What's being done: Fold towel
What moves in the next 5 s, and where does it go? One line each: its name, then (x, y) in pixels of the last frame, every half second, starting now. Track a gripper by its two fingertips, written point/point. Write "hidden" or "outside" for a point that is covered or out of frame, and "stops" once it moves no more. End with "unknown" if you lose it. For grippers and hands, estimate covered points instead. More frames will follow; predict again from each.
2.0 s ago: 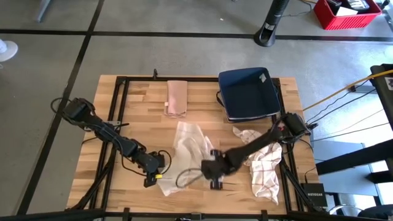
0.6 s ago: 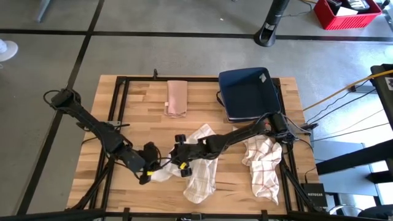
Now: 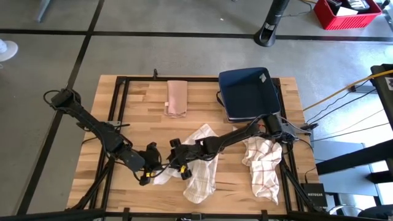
white towel: (193, 163) (195, 163) (197, 162) (199, 161) (200, 160) (200, 160) (193, 163) (182, 163) stops
robot's left gripper: (164, 169)/(164, 170) (166, 167)/(166, 168) (162, 160)/(161, 166) (163, 156)/(163, 162) (180, 155)/(180, 160) (182, 154)/(182, 158) (172, 163)/(172, 163) (156, 140)/(156, 140) (161, 141)/(161, 141) (168, 144)/(168, 145) (168, 145)/(168, 145)
robot's right gripper: (169, 168)/(167, 161) (172, 157)/(172, 156) (191, 154)/(191, 154) (211, 158)/(211, 158) (215, 156)/(215, 156) (214, 158)/(214, 158) (213, 155)/(213, 155) (204, 141)/(204, 141) (213, 151)/(213, 150) (206, 159)/(207, 150) (193, 155)/(191, 149)

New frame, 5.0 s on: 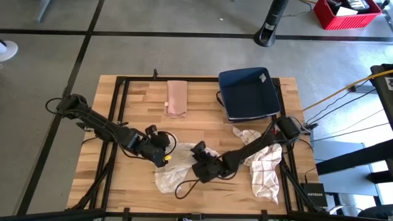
white towel: (180, 161) (180, 162) (182, 161) (185, 157) (185, 158) (185, 158) (185, 158) (185, 158) (185, 158) (184, 159) (182, 150)
robot's left gripper: (168, 145)/(168, 145) (168, 145)/(169, 145) (167, 149)/(167, 149) (167, 153)/(168, 158) (157, 148)/(159, 154) (151, 151)/(154, 157) (152, 156)/(155, 161) (155, 156)/(157, 160) (157, 162)/(158, 164) (153, 157)/(153, 158) (141, 124)/(141, 124)
robot's right gripper: (193, 155)/(191, 149) (188, 150)/(187, 147) (198, 146)/(198, 146) (219, 138)/(219, 138) (226, 136)/(226, 136) (225, 138)/(225, 138) (223, 138)/(223, 138) (222, 139)/(222, 139) (222, 139)/(222, 139) (220, 141)/(220, 141) (226, 131)/(226, 131)

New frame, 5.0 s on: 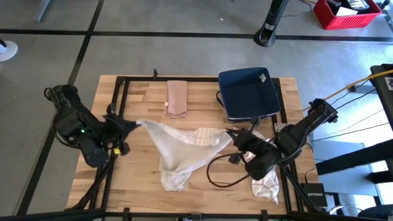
white towel: (182, 150) (183, 156) (184, 162) (185, 162) (185, 162) (185, 162) (186, 161) (190, 151) (189, 131) (186, 115) (181, 102)
robot's left gripper: (141, 124)/(141, 124) (142, 147)/(142, 147) (144, 157)/(144, 157) (145, 158)/(145, 159) (146, 159)/(146, 159) (146, 159)/(146, 159) (142, 151)/(142, 151) (145, 128)/(145, 129) (130, 96)/(130, 96) (116, 74)/(116, 75) (104, 51)/(104, 52)
robot's right gripper: (226, 131)/(226, 131) (218, 161)/(218, 161) (224, 165)/(224, 165) (222, 180)/(221, 171) (220, 178)/(218, 171) (217, 171)/(216, 168) (217, 158)/(217, 158) (235, 124)/(235, 124) (239, 107)/(239, 107) (254, 86)/(254, 86) (243, 62)/(244, 62)

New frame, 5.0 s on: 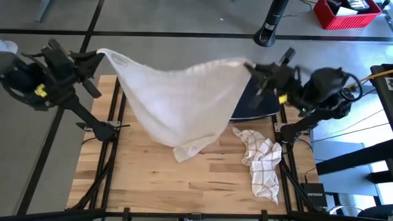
white towel: (181, 102) (181, 90) (181, 101) (174, 76) (168, 66) (174, 83) (190, 121) (188, 139) (178, 131) (163, 122) (156, 125)
robot's left gripper: (104, 51)/(104, 52) (99, 45)/(99, 46) (107, 64)/(108, 65) (83, 24)/(83, 24) (75, 16)/(75, 16) (102, 47)/(102, 48) (111, 113)/(111, 114) (83, 101)/(83, 102) (90, 73)/(90, 74) (101, 63)/(101, 64) (105, 64)/(106, 64)
robot's right gripper: (243, 62)/(244, 62) (252, 47)/(252, 46) (245, 69)/(245, 69) (245, 30)/(245, 30) (239, 9)/(240, 8) (244, 52)/(244, 52) (259, 93)/(259, 92) (280, 73)/(280, 73) (247, 72)/(247, 72) (224, 80)/(224, 80) (205, 94)/(205, 94)

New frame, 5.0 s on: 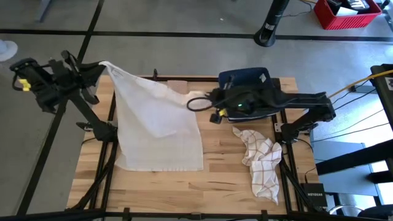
white towel: (156, 125) (158, 131) (159, 131) (160, 131) (161, 132) (162, 133) (163, 133) (168, 138) (177, 148) (182, 152) (182, 153)
robot's left gripper: (105, 64)/(106, 64) (115, 78)/(115, 78) (120, 84)/(120, 84) (119, 81)/(119, 82) (117, 80)/(123, 85) (143, 115)/(146, 123) (150, 152)/(152, 159) (140, 163)/(142, 169) (153, 190)/(154, 194) (167, 158)/(168, 161) (162, 137)/(166, 143)
robot's right gripper: (205, 94)/(205, 94) (195, 102)/(196, 102) (197, 87)/(197, 87) (203, 71)/(204, 70) (207, 86)/(213, 78) (195, 130)/(195, 120) (196, 158)/(195, 148) (199, 161)/(199, 151) (221, 183)/(217, 173) (206, 159)/(205, 149) (199, 155)/(200, 145)

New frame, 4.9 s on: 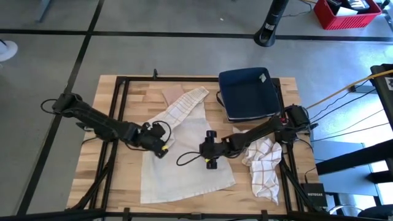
white towel: (182, 153) (182, 153) (182, 153) (180, 150) (177, 147) (175, 146) (175, 146) (176, 148) (178, 150) (179, 153) (181, 156)
robot's left gripper: (162, 137)/(166, 143) (162, 138)/(167, 144) (157, 135)/(160, 137) (149, 101)/(149, 101) (136, 78)/(136, 78) (135, 78)/(140, 81) (159, 115)/(163, 120) (151, 156)/(154, 160) (150, 169)/(153, 173) (161, 142)/(164, 147) (155, 100)/(160, 103)
robot's right gripper: (201, 155)/(201, 145) (199, 155)/(200, 146) (199, 156)/(200, 147) (198, 158)/(199, 148) (198, 158)/(199, 149) (198, 159)/(199, 149) (205, 156)/(205, 146) (213, 158)/(212, 148) (222, 177)/(221, 167) (211, 167)/(211, 157) (205, 157)/(207, 147)

